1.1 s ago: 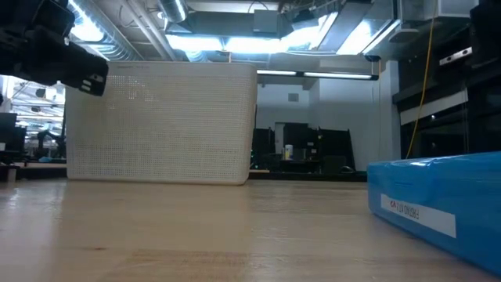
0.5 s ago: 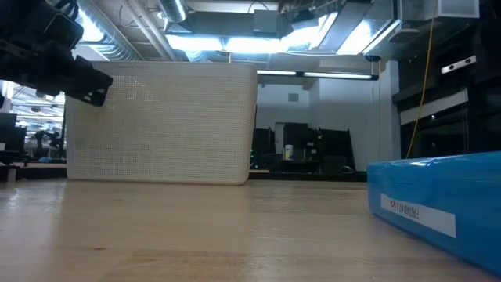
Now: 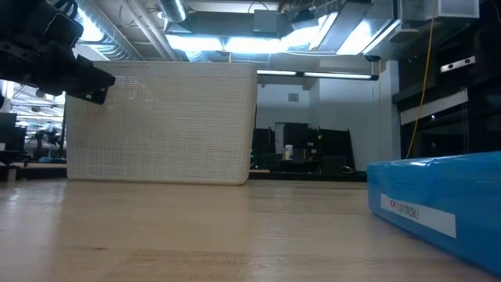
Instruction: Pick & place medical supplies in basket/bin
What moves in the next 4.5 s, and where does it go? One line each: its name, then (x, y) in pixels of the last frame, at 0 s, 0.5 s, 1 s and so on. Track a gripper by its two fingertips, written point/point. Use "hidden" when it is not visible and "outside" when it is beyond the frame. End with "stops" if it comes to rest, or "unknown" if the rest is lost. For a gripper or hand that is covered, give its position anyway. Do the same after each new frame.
robot's right gripper: (476, 35)/(474, 36) outside/(498, 47) stops

